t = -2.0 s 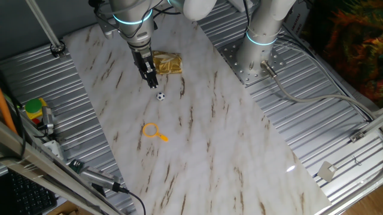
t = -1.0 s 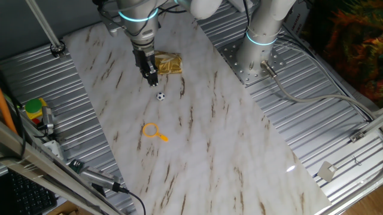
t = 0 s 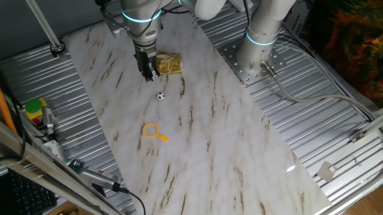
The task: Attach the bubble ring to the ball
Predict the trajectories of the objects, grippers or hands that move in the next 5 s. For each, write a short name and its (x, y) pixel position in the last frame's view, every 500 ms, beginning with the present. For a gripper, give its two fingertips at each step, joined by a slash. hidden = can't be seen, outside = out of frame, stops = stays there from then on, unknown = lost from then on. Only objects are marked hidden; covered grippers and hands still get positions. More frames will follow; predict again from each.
gripper: (149, 83)/(149, 83) (149, 82)/(149, 82) (150, 82)/(150, 82) (149, 84)/(149, 84) (152, 106)/(152, 106) (158, 121)/(158, 121) (160, 130)/(160, 130) (160, 131)/(160, 131) (160, 133)/(160, 133) (160, 134)/(160, 134) (159, 136)/(159, 136)

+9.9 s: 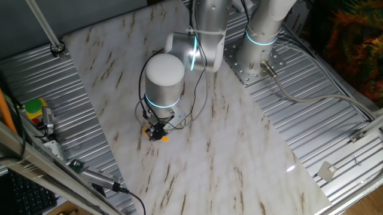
orange bubble ring: (154, 132) (154, 132) (154, 132) (154, 132) (155, 132) (155, 130) (156, 128) (158, 124) (158, 118) (156, 109) (151, 98)
gripper: (163, 133)/(157, 139) (163, 134)/(157, 140) (163, 134)/(157, 140) (163, 134)/(157, 139) (162, 136)/(158, 139) (161, 136)/(159, 138) (161, 134)/(158, 135) (160, 129)/(158, 130) (160, 125)/(157, 125) (154, 113)/(152, 112) (147, 103)/(145, 102)

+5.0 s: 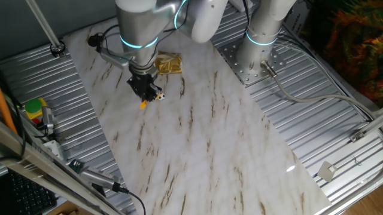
orange bubble ring: (151, 98) (153, 97) (156, 96) (158, 96) (158, 96) stops
gripper: (147, 103)/(145, 102) (149, 102)/(147, 101) (152, 101)/(150, 100) (155, 101)/(153, 100) (155, 102)/(153, 101) stops

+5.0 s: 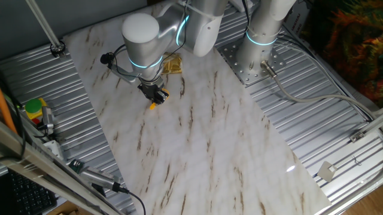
gripper: (156, 105)/(154, 103) (156, 105)/(154, 104) (156, 105)/(154, 104) (156, 105)/(154, 104) (156, 105)/(154, 104) (156, 106)/(154, 105) (156, 106)/(154, 105) (156, 106)/(154, 105) (157, 106)/(153, 104) (153, 106)/(149, 104) (136, 108)/(133, 105)

